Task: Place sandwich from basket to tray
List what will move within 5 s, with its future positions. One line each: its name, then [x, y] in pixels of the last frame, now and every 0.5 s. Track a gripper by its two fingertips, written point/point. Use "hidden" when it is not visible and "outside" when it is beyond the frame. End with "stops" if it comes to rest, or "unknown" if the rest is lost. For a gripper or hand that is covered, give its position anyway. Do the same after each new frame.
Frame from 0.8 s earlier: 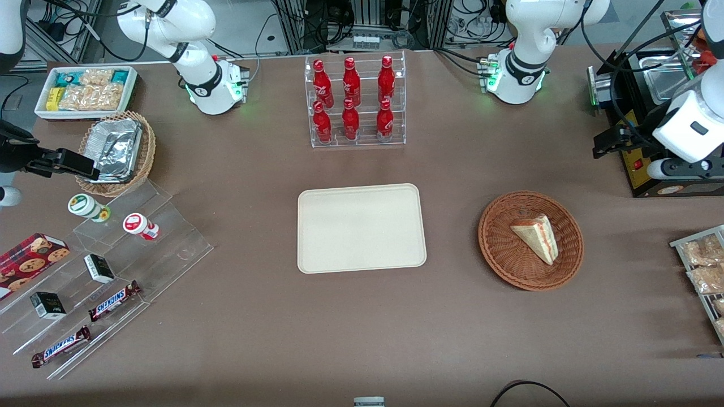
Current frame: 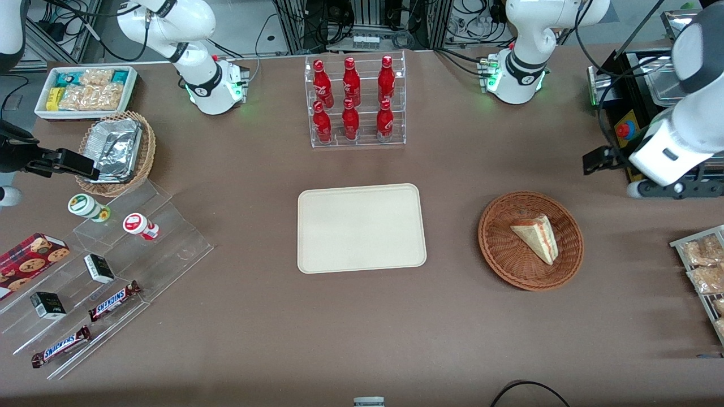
triangular sandwich: [537, 237] [537, 237] [537, 237] [537, 237] [537, 237] [537, 237] [537, 237] [537, 237] [528, 233] [517, 228] [465, 231]
gripper: [587, 171]/[630, 171] [563, 196]/[602, 196] [550, 213]/[586, 214] [545, 223]/[578, 217] [541, 232]/[567, 215] [529, 234]/[552, 215] [526, 237]/[548, 219] [529, 235]/[542, 223] [534, 228]/[540, 224] [515, 218]/[520, 216] [468, 213]/[473, 212]

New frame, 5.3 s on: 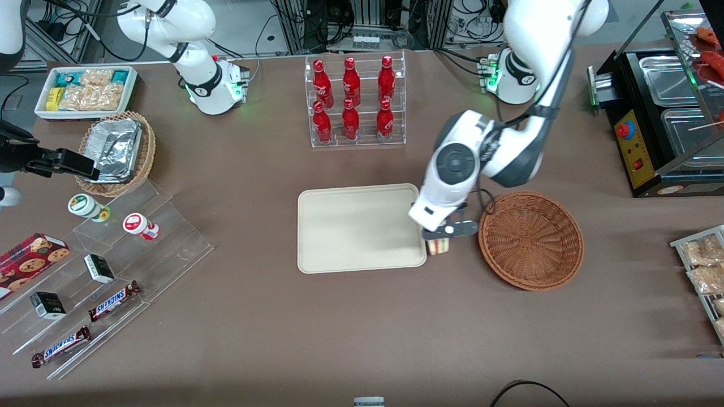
triangular sandwich: [437, 233] [390, 232] [368, 233] [362, 229] stops
gripper: [435, 214]/[440, 213] [386, 216]/[391, 215] [364, 217]/[369, 216] [359, 214]/[363, 214] [359, 214]/[364, 213] [346, 216]/[370, 212] [342, 207]/[373, 201] [350, 201]/[384, 196] [396, 218]/[432, 212] [453, 207]/[492, 206] [514, 186]/[556, 189]

